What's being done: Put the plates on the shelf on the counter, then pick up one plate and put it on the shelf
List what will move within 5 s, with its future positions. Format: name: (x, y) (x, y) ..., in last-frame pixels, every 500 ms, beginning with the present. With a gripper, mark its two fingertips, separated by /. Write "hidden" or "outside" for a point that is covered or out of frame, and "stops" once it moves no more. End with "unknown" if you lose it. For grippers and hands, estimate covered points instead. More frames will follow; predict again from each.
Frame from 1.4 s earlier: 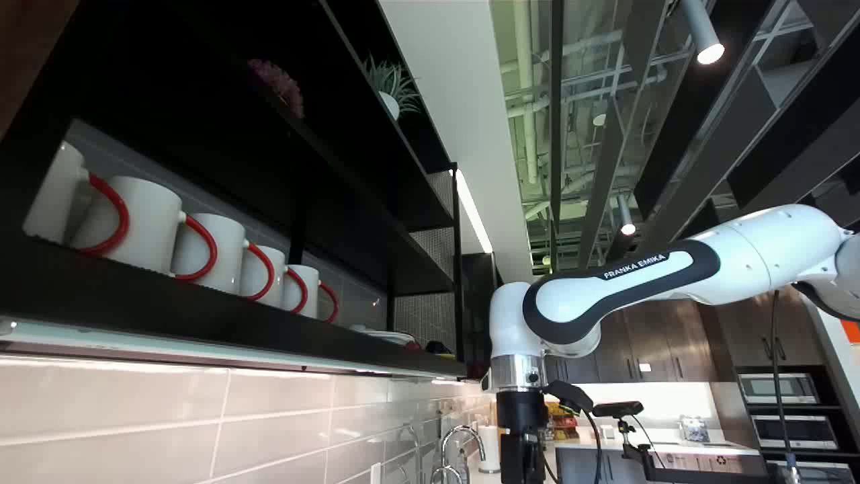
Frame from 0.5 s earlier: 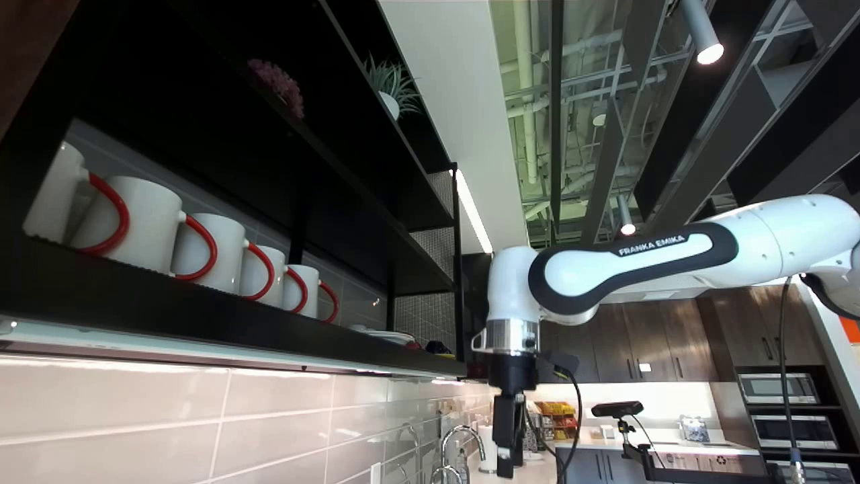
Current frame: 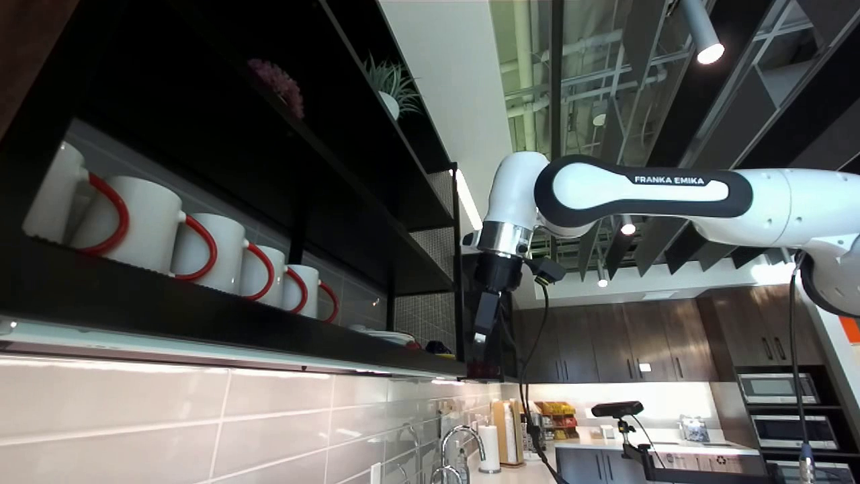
white plate: (380, 336) (380, 336) (380, 336) (380, 336) (380, 336) (380, 336) (379, 335) (377, 334) (377, 331) (394, 326) (443, 331)
white plate: (380, 340) (380, 340) (380, 340) (380, 340) (380, 340) (380, 340) (379, 340) (377, 339) (377, 336) (393, 331) (442, 336)
gripper: (481, 348)/(476, 357) (471, 335)/(468, 348) (441, 285)/(442, 303) (437, 286)/(438, 305) (420, 293)/(421, 317) (402, 306)/(404, 333) (392, 310)/(394, 339) (388, 315)/(389, 338) (386, 328)/(386, 338) (398, 326)/(397, 327) (439, 326)/(438, 327)

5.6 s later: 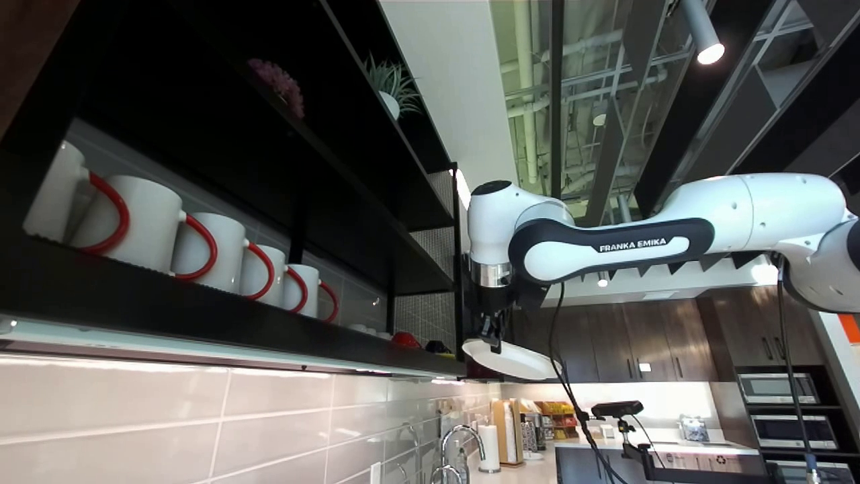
white plate: (513, 358) (522, 396) (531, 434) hidden hidden hidden hidden hidden hidden hidden hidden
white plate: (511, 363) (521, 402) (531, 441) hidden hidden hidden hidden hidden hidden hidden hidden
gripper: (497, 349)/(496, 350) (500, 353)/(499, 354) (513, 423)/(512, 425) outside outside outside outside outside outside outside outside

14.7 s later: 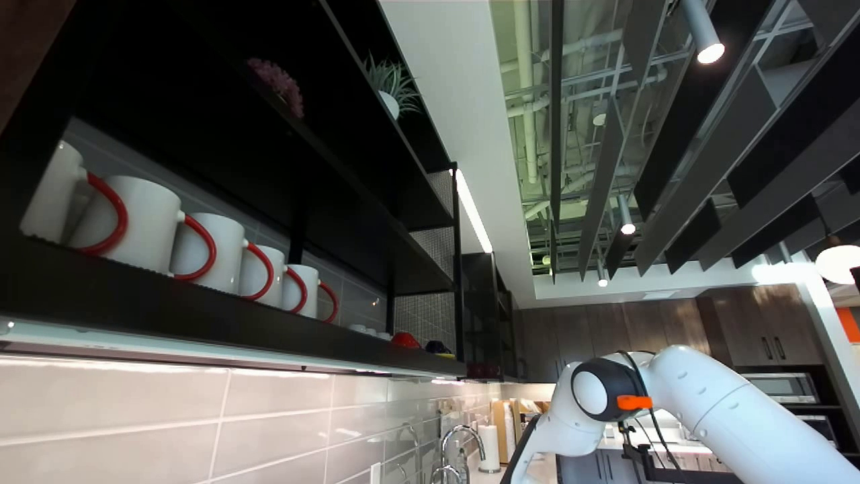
white plate: hidden hidden hidden hidden hidden hidden (519, 444) (485, 351) (471, 325) (447, 312) (407, 293)
gripper: outside outside outside outside outside outside (527, 443)/(528, 441) (492, 355)/(492, 353) (483, 345)/(484, 343) (466, 320)/(466, 318) (433, 315)/(432, 313)

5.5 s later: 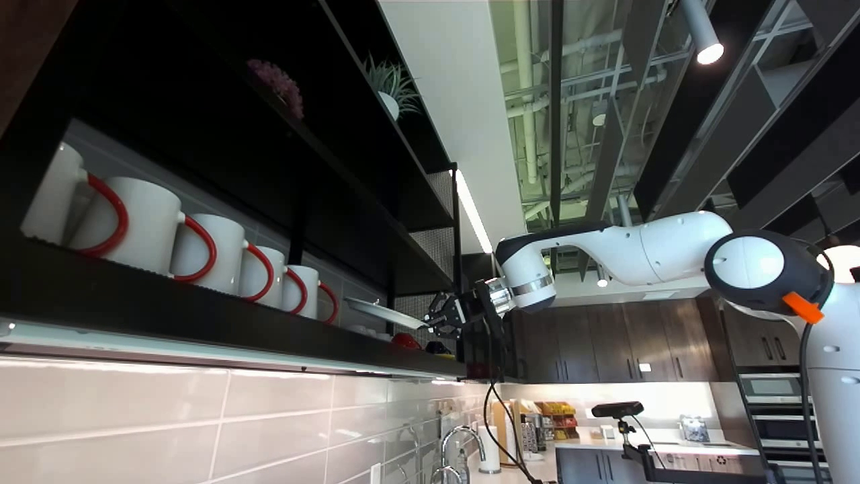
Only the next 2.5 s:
white plate: (387, 315) (376, 325) (370, 331) stops
gripper: (417, 330)/(417, 328) (410, 335)/(409, 333) (397, 346)/(396, 344) (396, 341)/(388, 327) (426, 336)/(409, 307) (470, 339)/(453, 312)

